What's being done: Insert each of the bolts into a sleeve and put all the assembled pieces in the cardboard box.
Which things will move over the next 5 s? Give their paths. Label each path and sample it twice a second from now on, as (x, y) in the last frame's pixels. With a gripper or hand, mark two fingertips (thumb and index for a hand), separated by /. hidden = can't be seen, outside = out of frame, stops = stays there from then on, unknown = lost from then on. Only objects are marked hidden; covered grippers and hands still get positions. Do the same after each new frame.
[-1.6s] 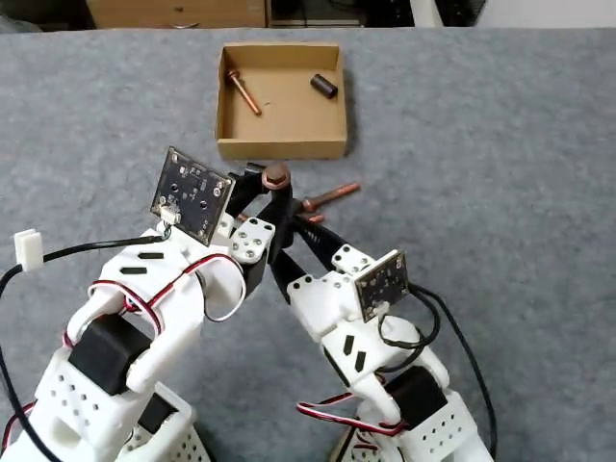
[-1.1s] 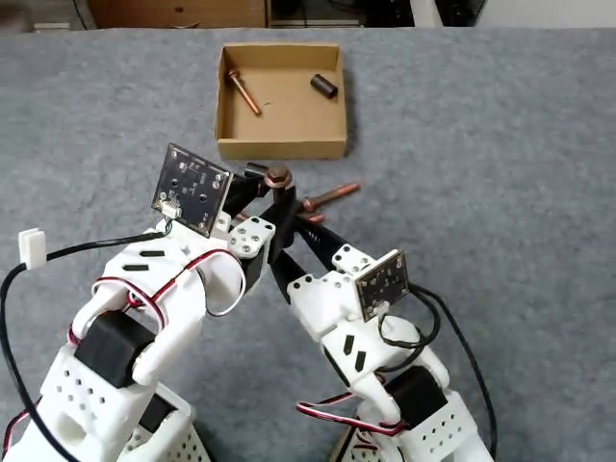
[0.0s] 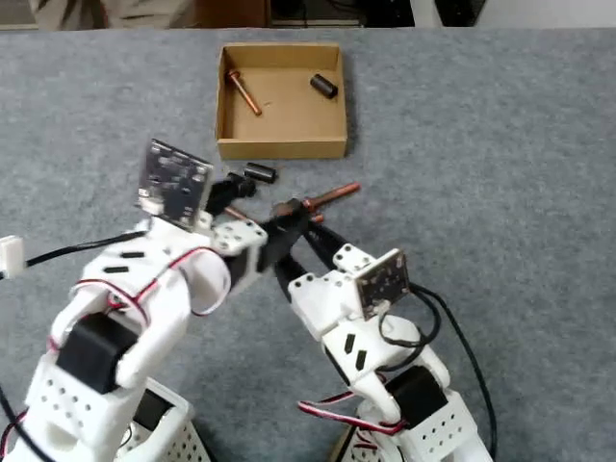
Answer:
copper bolt: (284, 220) (288, 146) (292, 71) (296, 70) hidden (286, 97) stops
black sleeve: hidden hidden (292, 64) (296, 67) hidden (292, 110) stops
copper bolt: (233, 212) (233, 212) (233, 212) (233, 212) (233, 212) (233, 212) (234, 212) (232, 212) (217, 211) (201, 210) (175, 230)
left gripper: (238, 183)/(308, 207) (191, 185)/(242, 196) (144, 186)/(177, 185) (135, 187)/(164, 183) (151, 194)/(172, 188) (185, 203)/(197, 200) (203, 201)/(221, 205) (208, 203)/(227, 203) (197, 200)/(217, 198) (187, 197)/(207, 193) (165, 216)/(184, 213)
right gripper: (271, 225)/(293, 218) (274, 148)/(297, 143) (278, 71)/(302, 68) (283, 65)/(307, 63) (284, 66)/(324, 69) (317, 114)/(352, 113) (367, 165)/(398, 164) (375, 189)/(404, 189) (348, 197)/(377, 194) (321, 205)/(350, 199) (301, 210)/(329, 201)

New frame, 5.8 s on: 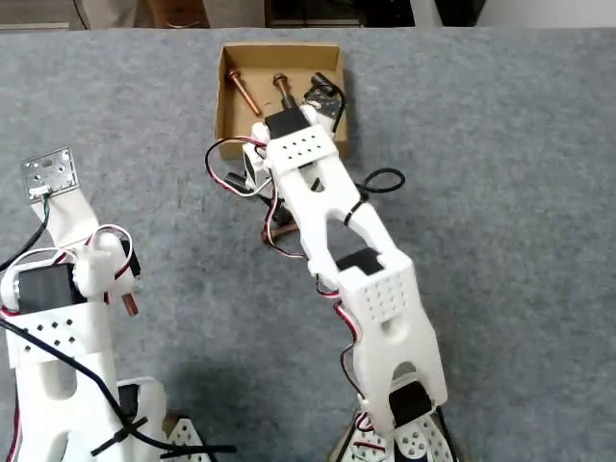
copper bolt: (122, 285) (119, 273) (116, 261) hidden hidden (90, 188) (165, 145) (235, 144) (277, 157) (285, 179) (283, 184)
black sleeve: (287, 212) (286, 211) (284, 211) hidden hidden (305, 191) (289, 199) (284, 208) (285, 211) hidden hidden
left gripper: (115, 271)/(134, 273) (112, 262)/(131, 265) (109, 252)/(127, 256) (101, 242)/(118, 246) (89, 232)/(105, 236) (84, 179)/(106, 178) (155, 137)/(179, 135) (224, 138)/(251, 139) (266, 145)/(289, 150) (272, 165)/(295, 171) (271, 170)/(295, 177)
right gripper: (276, 217)/(301, 200) (276, 216)/(298, 202) (276, 216)/(296, 203) (289, 218)/(309, 208) (310, 223)/(332, 216) (290, 191)/(317, 182) (274, 198)/(297, 185) (269, 205)/(293, 196) (269, 210)/(294, 202) stops

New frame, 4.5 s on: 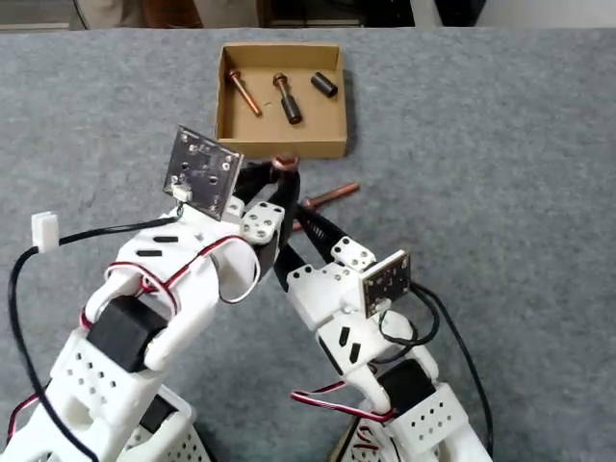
copper bolt: (287, 97) (287, 97) (287, 97) (287, 97) (287, 97) hidden hidden hidden (304, 82) stops
black sleeve: (292, 110) (292, 110) (292, 110) (292, 110) (292, 110) hidden hidden hidden hidden (316, 93) (316, 93)
copper bolt: (285, 179) (283, 184) (278, 188) (283, 202) (300, 196) (297, 145) (290, 81) (286, 66) (285, 82) (285, 89) (285, 89)
black sleeve: hidden hidden hidden hidden (303, 201) (297, 151) (290, 88) (282, 76) (273, 98) (269, 107) (269, 107)
left gripper: (272, 165)/(295, 171) (271, 170)/(295, 177) (264, 176)/(290, 183) (251, 184)/(294, 198) (189, 153)/(266, 165) (159, 169)/(228, 173) (137, 195)/(188, 192) (126, 207)/(167, 197) (123, 208)/(158, 191) (168, 204)/(195, 200) (233, 203)/(258, 210)
right gripper: (270, 212)/(295, 205) (270, 212)/(294, 205) (270, 212)/(293, 205) (273, 210)/(297, 203) (285, 197)/(315, 191) (283, 144)/(311, 140) (276, 81)/(301, 78) (277, 71)/(305, 69) (284, 97)/(319, 94) (313, 162)/(345, 158) (374, 207)/(401, 207)

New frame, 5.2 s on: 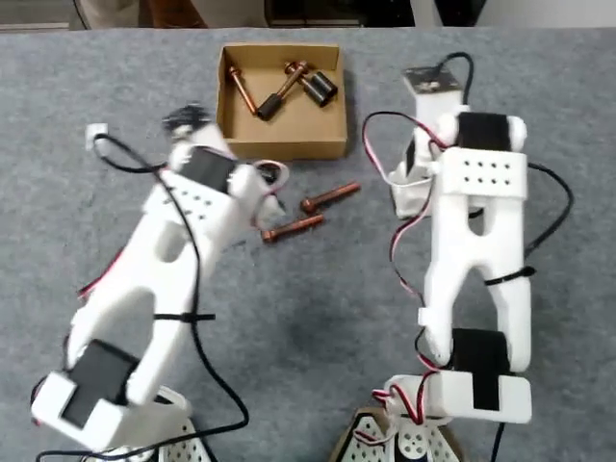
copper bolt: (292, 228) (292, 228) (292, 228) (292, 228) (292, 228) (290, 229) (263, 233) (229, 242) (207, 251) stops
left gripper: (255, 205)/(282, 213) (255, 225)/(282, 206) (248, 236)/(269, 218) (261, 238)/(280, 220) (263, 240)/(282, 223) (260, 237)/(274, 221) (237, 230)/(252, 219) (211, 227)/(228, 222) (196, 229)/(212, 228) stops
right gripper: (403, 214)/(430, 216) (420, 220)/(444, 222) (413, 226)/(438, 228) (411, 225)/(437, 227) (411, 219)/(437, 220) (411, 218)/(437, 218) (411, 218)/(437, 218) (411, 218)/(437, 218) (409, 218)/(435, 218) (402, 217)/(428, 218) (399, 217)/(425, 218)

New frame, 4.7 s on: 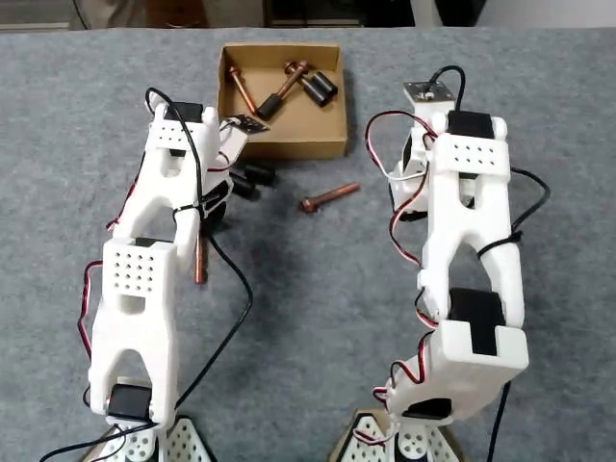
left gripper: (193, 229)/(210, 231) (196, 229)/(213, 232) (197, 229)/(214, 232) (199, 231)/(218, 233) (199, 233)/(230, 238) (194, 229)/(218, 236) (198, 235)/(216, 237) (202, 234)/(219, 235) (203, 232)/(220, 234) (203, 232)/(220, 234) (195, 234)/(215, 235)
right gripper: (399, 217)/(425, 218) (399, 217)/(425, 218) (399, 217)/(425, 218) (399, 217)/(425, 218) (399, 217)/(425, 218) (399, 216)/(425, 217) (386, 216)/(412, 215) stops
hand on the left: outside outside outside outside outside outside outside (113, 110)/(161, 140) (118, 117)/(160, 150) (57, 123)/(111, 161) (5, 116)/(49, 146)

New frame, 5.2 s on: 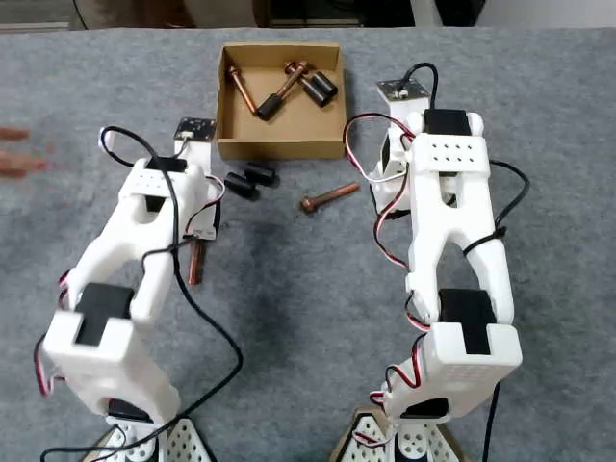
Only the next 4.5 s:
copper bolt: (197, 253) (192, 258) (187, 263) stops
left gripper: (191, 235)/(211, 236) (185, 241)/(205, 242) (179, 246)/(201, 247) (173, 247)/(200, 248) (165, 249)/(198, 249) (160, 251)/(195, 250) (154, 252)/(189, 251) (141, 252)/(175, 252) (130, 252)/(163, 252) (130, 252)/(163, 252)
right gripper: (383, 216)/(409, 215) (369, 212)/(395, 211) (357, 210)/(383, 208) (347, 211)/(373, 208) (309, 207)/(333, 198) (268, 197)/(289, 180) (252, 195)/(272, 177) (242, 198)/(262, 177) stops
hand on the left: (0, 111)/(29, 134) (3, 93)/(55, 131) (6, 87)/(68, 132) (12, 113)/(42, 144) outside outside outside outside outside outside

